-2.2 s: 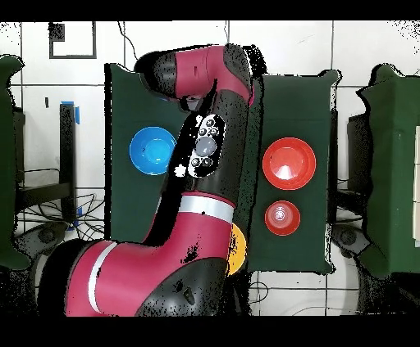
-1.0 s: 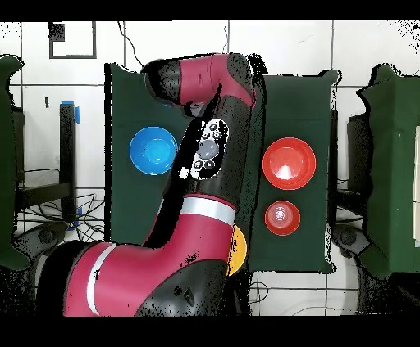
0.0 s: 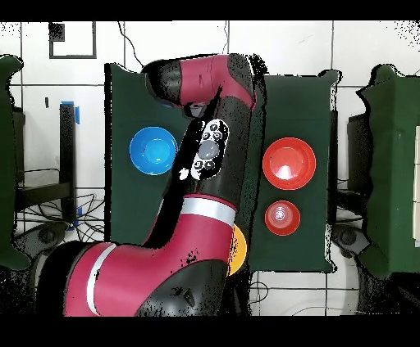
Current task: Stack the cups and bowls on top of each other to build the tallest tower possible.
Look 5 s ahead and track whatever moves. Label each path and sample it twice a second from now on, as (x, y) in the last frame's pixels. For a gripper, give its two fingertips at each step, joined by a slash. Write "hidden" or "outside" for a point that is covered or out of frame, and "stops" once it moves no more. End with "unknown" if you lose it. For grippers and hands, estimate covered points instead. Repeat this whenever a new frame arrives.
gripper: (226, 104)/(226, 104) (224, 105)/(228, 104) (220, 107)/(232, 103) (220, 107)/(232, 103) (220, 106)/(232, 102) (216, 103)/(229, 99) (207, 104)/(220, 99) (197, 103)/(210, 100) (191, 103)/(204, 100) (183, 103)/(196, 101) (173, 107)/(186, 107)

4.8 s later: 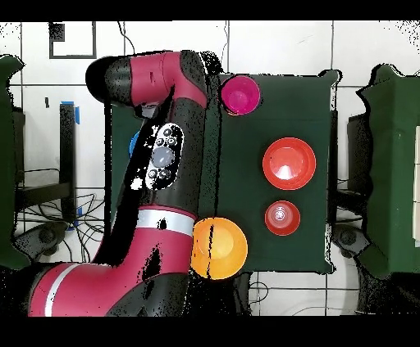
gripper: (177, 105)/(190, 104) (170, 109)/(183, 110) (168, 113)/(181, 116) (163, 116)/(176, 120) (154, 114)/(166, 119) (144, 112)/(156, 117) (139, 107)/(151, 113) (141, 115)/(152, 121) (142, 126)/(153, 132) (141, 127)/(152, 133) (138, 119)/(149, 126)

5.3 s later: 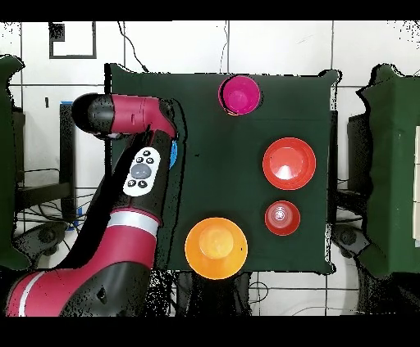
blue bowl: (154, 151) (154, 151) (154, 151) (154, 152) (154, 152) (156, 152) (159, 154) (164, 159) (177, 162) (188, 161) (199, 154)
gripper: (138, 117)/(148, 125) (140, 126)/(149, 133) (142, 132)/(152, 139) (144, 136)/(153, 143) (143, 136)/(152, 143) (147, 137)/(148, 138) (146, 138)/(147, 139) (154, 142)/(155, 143) (167, 148)/(168, 149) (181, 144)/(182, 145) (194, 135)/(195, 136)

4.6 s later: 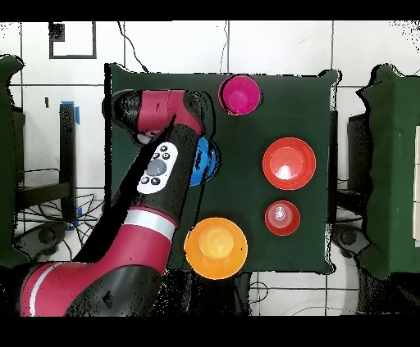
blue bowl: (190, 160) (202, 152) (215, 143) (226, 137) hidden hidden (238, 78) (242, 67) (240, 65) (238, 67) (242, 66)
gripper: (184, 143)/(185, 144) (196, 134)/(197, 135) (208, 123)/(209, 124) (217, 118)/(219, 119) (217, 117)/(218, 117) (213, 100)/(215, 101) (214, 72)/(216, 72) (217, 61)/(219, 61) (216, 62)/(218, 62) (215, 66)/(217, 66) (219, 66)/(220, 66)

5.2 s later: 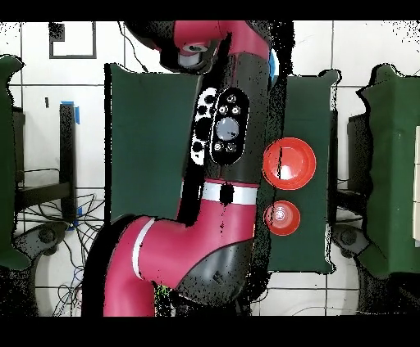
blue bowl: (245, 65) (253, 64) (254, 63) (249, 63) (247, 63) (243, 62) (239, 62) (239, 61) (243, 61) (249, 61) (253, 61)
gripper: (221, 65)/(223, 65) (227, 60)/(229, 60) (226, 59)/(227, 59) (223, 63)/(224, 63) (221, 61)/(223, 61) (218, 56)/(220, 56) (213, 58)/(215, 58) (216, 61)/(218, 60) (219, 59)/(220, 58) (224, 55)/(226, 54) (228, 57)/(230, 57)

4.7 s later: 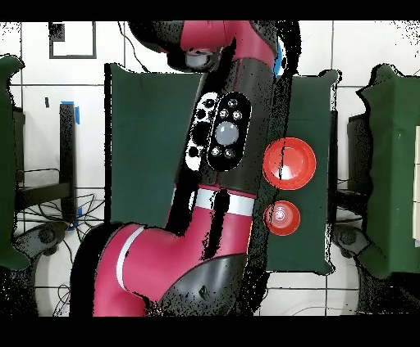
blue bowl: (252, 60) (253, 61) (253, 61) (253, 62) (251, 64) (249, 67) (248, 69) (250, 74) (249, 79) (244, 82) (241, 85)
gripper: (226, 55)/(228, 55) (228, 57)/(230, 57) (228, 58)/(229, 58) (228, 59)/(229, 59) (227, 59)/(229, 59) (225, 61)/(227, 61) (224, 64)/(226, 64) (226, 71)/(228, 70) (226, 75)/(228, 75) (220, 79)/(222, 78) (215, 80)/(217, 80)

